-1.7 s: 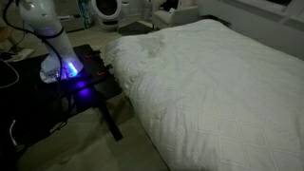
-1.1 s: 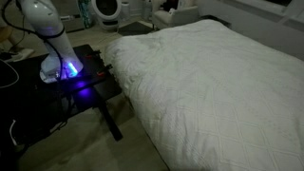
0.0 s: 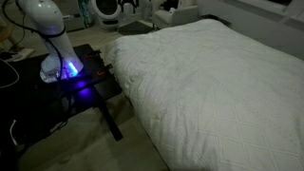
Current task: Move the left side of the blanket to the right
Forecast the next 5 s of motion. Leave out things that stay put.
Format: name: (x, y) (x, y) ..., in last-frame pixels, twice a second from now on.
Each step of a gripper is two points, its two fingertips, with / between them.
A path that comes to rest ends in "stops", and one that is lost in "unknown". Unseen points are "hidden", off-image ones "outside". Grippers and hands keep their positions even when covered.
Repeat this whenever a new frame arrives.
gripper: (134, 14)/(123, 12) (130, 22)/(119, 21) (129, 27)/(119, 27) (126, 34)/(117, 35) (125, 41)/(116, 42) (122, 45)/(113, 46) (127, 46)/(119, 49) (129, 47)/(121, 51) (128, 50)/(123, 53) (130, 50)/(128, 50) (130, 48)/(130, 48)

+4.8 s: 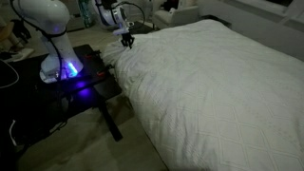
white blanket: (214, 92) (214, 92) (215, 92) (216, 92) (218, 92) (221, 92) (222, 94) (223, 96) stops
gripper: (131, 49)/(130, 49) (132, 45)/(132, 45) (143, 34)/(142, 34) (157, 25)/(157, 25) (175, 17)/(175, 17) (196, 14)/(196, 14) (215, 19)/(215, 19) (226, 26)/(225, 26) outside outside (188, 22)/(176, 22)

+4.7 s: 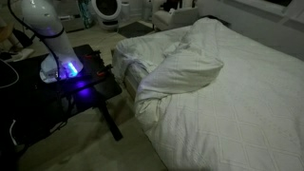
gripper: (193, 8)/(181, 8) (186, 32)/(173, 31) (186, 41)/(172, 42) (192, 36)/(180, 40) (190, 42)/(178, 45) (188, 47)/(177, 48) (188, 42)/(179, 43) (189, 45)/(181, 46) (190, 55)/(182, 56) (193, 58)/(187, 59) (198, 57)/(197, 57)

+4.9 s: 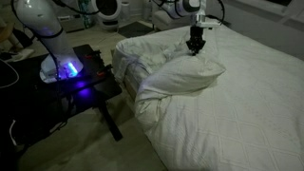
gripper: (196, 57)/(194, 57) (201, 60)/(201, 60) (219, 52)/(219, 52) (241, 39)/(240, 40) (250, 39)/(249, 40) (253, 36)/(241, 38) (242, 22)/(220, 27) (218, 21)/(199, 22) (206, 13)/(188, 13) (204, 15)/(187, 14) (206, 20)/(188, 17)

